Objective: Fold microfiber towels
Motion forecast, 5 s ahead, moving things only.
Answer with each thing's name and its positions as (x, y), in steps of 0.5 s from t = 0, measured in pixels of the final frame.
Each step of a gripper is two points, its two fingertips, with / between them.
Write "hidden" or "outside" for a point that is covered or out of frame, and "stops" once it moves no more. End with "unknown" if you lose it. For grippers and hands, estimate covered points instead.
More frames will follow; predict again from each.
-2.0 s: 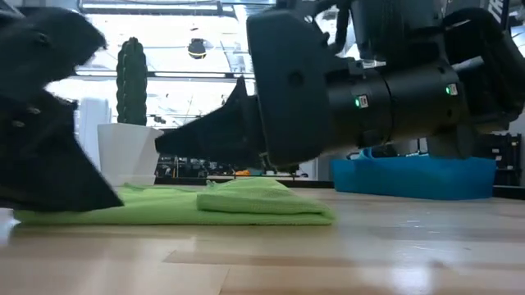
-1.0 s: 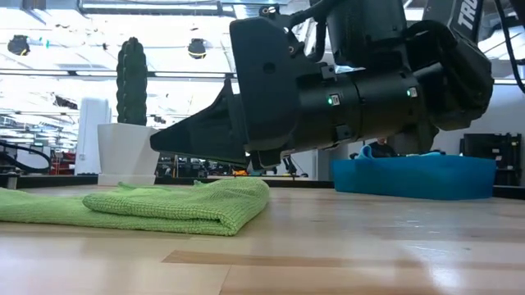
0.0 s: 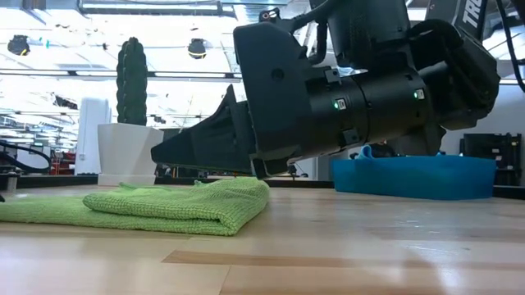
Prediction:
green microfiber towel: (131, 206) (155, 204) (160, 204) (160, 204) (162, 203) (165, 200) (169, 194) (177, 188) (187, 185) (191, 183) (203, 182)
robot's left gripper: outside (43, 195)/(50, 197) (50, 119)/(65, 116) (18, 202)/(50, 190) (38, 197)/(45, 195) (59, 175)/(60, 175) (95, 153)/(95, 153) (152, 116)/(153, 115) (188, 107)/(188, 107) (185, 110)/(185, 109) (191, 105)/(192, 104)
robot's right gripper: (156, 154)/(158, 155) (157, 156)/(159, 157) (157, 156)/(159, 157) (157, 156)/(159, 157) (151, 129)/(153, 131) (159, 157)/(160, 158) (149, 179)/(150, 179) (160, 202)/(162, 202) (161, 205)/(165, 205) (163, 184)/(173, 186) (302, 170)/(302, 169)

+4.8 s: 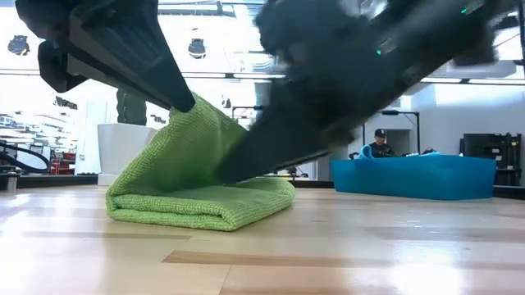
green microfiber towel: (194, 180) (217, 184) (240, 188) (254, 202) (257, 206) (275, 208) (284, 208) (285, 213) (305, 216) (336, 216) (343, 218)
robot's left gripper: (186, 109)/(186, 109) (211, 100)/(211, 100) (240, 99)/(241, 98) (279, 137)/(280, 136) (286, 169)/(287, 168) (302, 152)/(303, 151) (274, 91)/(279, 87) (244, 148)/(244, 148) (258, 137)/(258, 137) (291, 155)/(291, 155) (286, 183)/(286, 183)
robot's right gripper: (214, 176)/(222, 177) (315, 114)/(317, 116) (293, 120)/(298, 120) (273, 111)/(279, 111) (267, 140)/(271, 140) (288, 200)/(291, 196) (293, 204)/(296, 201) (291, 133)/(293, 138) (353, 242)/(349, 236) (317, 143)/(320, 143) (334, 235)/(337, 228)

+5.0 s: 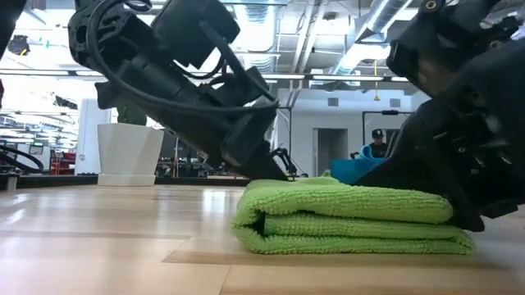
green microfiber towel: (343, 218) (384, 221) (384, 230) (383, 220) (376, 215) (370, 210) (366, 207) (370, 211) (376, 210) (369, 200) (331, 166)
robot's left gripper: (286, 183)/(286, 183) (324, 102)/(324, 102) (357, 208)/(357, 208) (319, 223)/(319, 223) (300, 198)/(300, 198) (314, 104)/(314, 104) (295, 143)/(295, 143) (308, 207)/(308, 207) (314, 200)/(314, 200) (302, 170)/(302, 170) (231, 38)/(231, 38)
robot's right gripper: (334, 235)/(337, 228) (371, 111)/(364, 118) (402, 265)/(392, 256) (459, 192)/(443, 186) outside outside outside (449, 197)/outside (419, 213)/(474, 240) (433, 223)/(436, 224) (350, 137)/(352, 138)

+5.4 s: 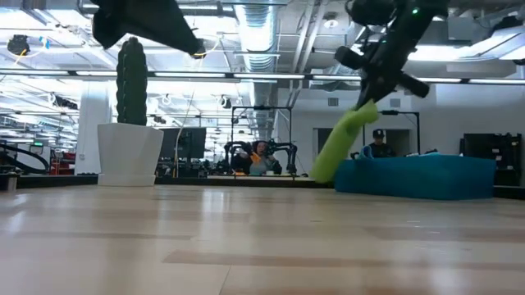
green microfiber towel: (341, 143) (397, 125) (397, 143) (402, 148) (405, 152) stops
robot's left gripper: (196, 50)/(196, 50) (189, 53)/(189, 53) (187, 51)/(187, 51) (182, 50)/(182, 50) (179, 54)/(179, 54) (177, 55)/(177, 55) (177, 53)/(177, 53) (159, 7)/(159, 7) outside (96, 17)/(96, 17) (57, 26)/(57, 26)
robot's right gripper: (357, 111)/(358, 112) (420, 102)/(421, 102) (420, 127)/(427, 126) (442, 124)/(463, 115) (356, 106)/(369, 106) (379, 168)/(385, 167) (371, 130)/(376, 130) (383, 49)/(384, 54) (404, 51)/(403, 56) (414, 64)/(411, 69) (412, 69)/(409, 74)

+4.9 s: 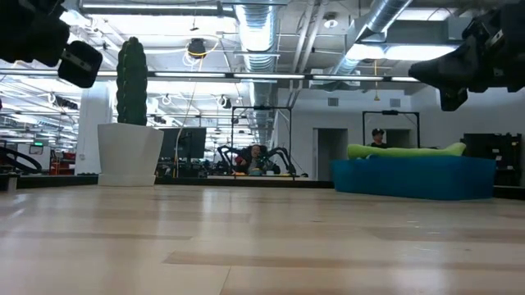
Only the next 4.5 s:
robot's left gripper: (63, 27)/(63, 27) (75, 71)/(75, 71) (71, 105)/(71, 105) (105, 36)/(105, 36) outside (120, 52)/(120, 52) (128, 64)/(128, 64) stops

